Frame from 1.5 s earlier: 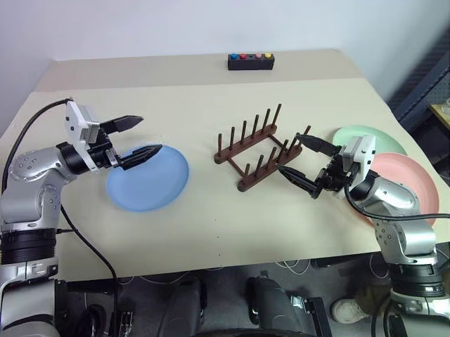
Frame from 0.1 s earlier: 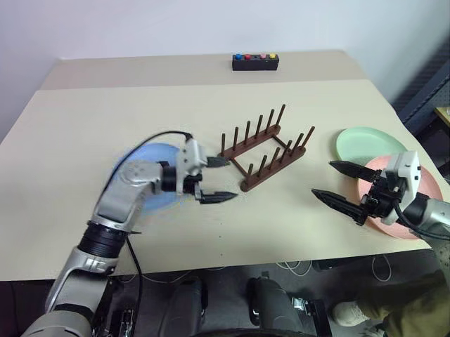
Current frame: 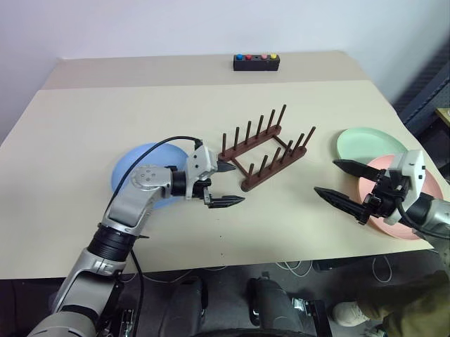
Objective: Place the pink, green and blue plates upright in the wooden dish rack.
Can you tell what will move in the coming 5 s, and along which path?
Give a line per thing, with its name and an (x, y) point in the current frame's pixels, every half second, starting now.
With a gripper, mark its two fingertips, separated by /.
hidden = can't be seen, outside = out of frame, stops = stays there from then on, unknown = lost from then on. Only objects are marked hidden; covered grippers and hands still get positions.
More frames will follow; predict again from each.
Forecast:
wooden dish rack: (265, 150) (265, 150) (265, 150) (267, 150) (266, 147) (271, 141) (268, 150) stops
left gripper: (236, 168)/(245, 199) (239, 170)/(250, 199) (243, 172)/(255, 200) (245, 179)/(252, 187) (243, 176)/(250, 183) (233, 164)/(238, 174) (233, 167)/(236, 178) (225, 147)/(229, 171) (223, 151)/(229, 170) (231, 177)/(234, 183) (237, 184)/(240, 187)
right gripper: (333, 161)/(314, 187) (338, 157)/(316, 183) (343, 152)/(319, 178) (343, 155)/(319, 182) (344, 154)/(320, 181) (338, 161)/(316, 187) (337, 162)/(314, 190) (337, 160)/(314, 187) (328, 169)/(311, 188) (311, 187)/(307, 192) (303, 184)/(300, 186)

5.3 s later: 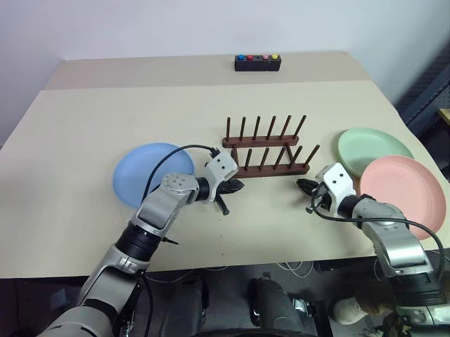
wooden dish rack: (265, 151) (259, 141) (258, 132) (257, 127) (256, 123) stops
pink plate: (401, 195) (401, 195) (401, 195) (401, 195) (401, 195) (401, 195) (400, 195) (399, 195) (397, 194) (397, 193) (401, 186)
left gripper: (241, 183)/(245, 185) (237, 167)/(240, 170) (233, 153)/(236, 156) (232, 149)/(234, 152) (230, 145)/(232, 148) (229, 145)/(232, 147) (218, 133)/(221, 146) (204, 119)/(208, 144) (213, 128)/(210, 162) (218, 134)/(214, 169) (217, 135)/(214, 170)
right gripper: (299, 179)/(296, 182) (290, 161)/(288, 164) (290, 154)/(288, 156) (290, 147)/(287, 150) (289, 143)/(286, 145) (288, 140)/(286, 143) (316, 136)/(303, 147) (351, 131)/(324, 152) (375, 179)/(348, 196) (373, 206)/(354, 217) (374, 203)/(367, 207)

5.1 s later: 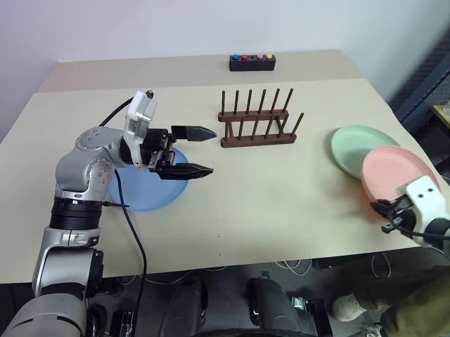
pink plate: (401, 184) (398, 82) (361, 42) (325, 46) (312, 63) (307, 78) (304, 88) (299, 94) stops
left gripper: (217, 136)/(214, 171) (213, 124)/(215, 158) (208, 122)/(214, 156) (201, 124)/(209, 158) (198, 126)/(207, 161) (198, 128)/(206, 162) (198, 129)/(207, 163) (198, 129)/(207, 163) (201, 130)/(209, 164) (207, 135)/(213, 168) (225, 152)/(234, 182)
right gripper: (375, 201)/(370, 204) (391, 91)/(386, 94) (376, 33)/(372, 33) (344, 34)/(340, 34) (329, 52)/(326, 52) (323, 68)/(320, 68) (320, 78)/(316, 78) (321, 80)/(313, 79) (374, 22)/(366, 19) (389, 121)/(361, 135) (373, 156)/(346, 171)

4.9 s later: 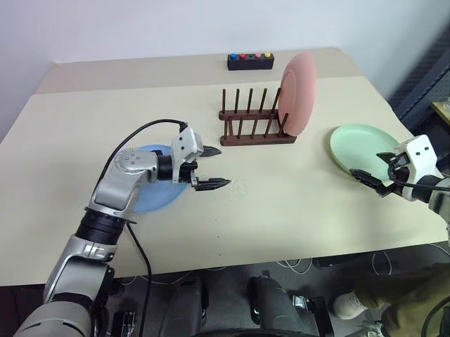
green plate: (370, 154) (370, 154) (380, 154) (412, 63) (347, 4) (320, 28) (293, 53) (276, 73) (271, 87) (269, 93) (269, 93)
left gripper: (222, 152)/(231, 181) (236, 155)/(247, 185) (229, 149)/(240, 179) (231, 133)/(245, 162) (221, 123)/(237, 152) (220, 125)/(235, 155) (218, 127)/(233, 157) (217, 128)/(232, 158) (218, 128)/(232, 158) (218, 128)/(233, 158) (184, 123)/(194, 146)
right gripper: (376, 154)/(349, 170) (358, 164)/(334, 176) (355, 159)/(348, 163) (411, 51)/(406, 49) (385, 0)/(381, 0) (349, 18)/(345, 18) (313, 36)/(309, 36) (289, 52)/(285, 51) (286, 59)/(279, 57) (291, 43)/(281, 39) (294, 55)/(285, 64)

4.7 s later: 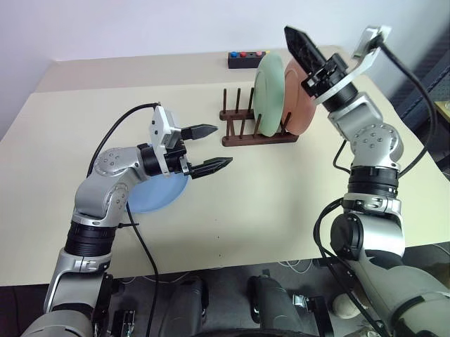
blue plate: (148, 177) (148, 177) (148, 177) (148, 177) (148, 177) (152, 172) (160, 161) (169, 145) (146, 46) (144, 38) (153, 39)
left gripper: (218, 128)/(233, 159) (162, 120)/(168, 137) (106, 113)/(104, 116) (113, 153)/(99, 156) (124, 169)/(98, 177) (127, 172)/(105, 179) (130, 164)/(118, 168) (134, 151)/(129, 153) (125, 84)/(124, 89) (141, 90)/(144, 94) (145, 90)/(148, 94)
right gripper: (295, 30)/(285, 27) (293, 72)/(284, 90) (291, 114)/(284, 152) (288, 121)/(288, 161) (282, 126)/(281, 163) (281, 126)/(280, 162) (282, 125)/(279, 161) (283, 120)/(280, 156) (286, 94)/(271, 122) (267, 87)/(237, 109) (260, 66)/(225, 102)

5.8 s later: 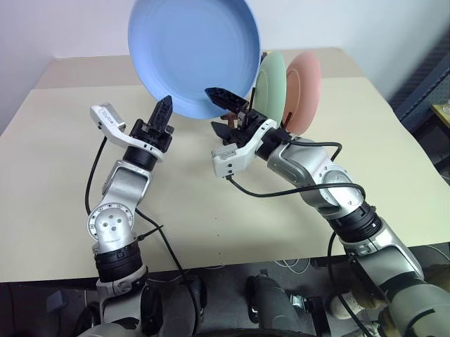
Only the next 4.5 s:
blue plate: (194, 51) (202, 45) (212, 40) (239, 22) (271, 1) (252, 14) (237, 49) (232, 74) (231, 82) (232, 90)
left gripper: (169, 95)/(172, 100) (172, 89)/(174, 94) (172, 76)/(174, 85) (169, 95)/(163, 97) (165, 121)/(148, 114) (178, 127)/(161, 114) (183, 143)/(167, 123) (185, 154)/(170, 129) (186, 159)/(171, 133) (185, 161)/(171, 135)
right gripper: (205, 90)/(211, 122) (209, 104)/(213, 114) (211, 104)/(214, 109) (231, 58)/(232, 60) (257, 0)/(253, 0) (260, 0)/(257, 0) (245, 37)/(242, 37) (234, 65)/(231, 65) (233, 72)/(230, 72) (232, 77)/(224, 75)

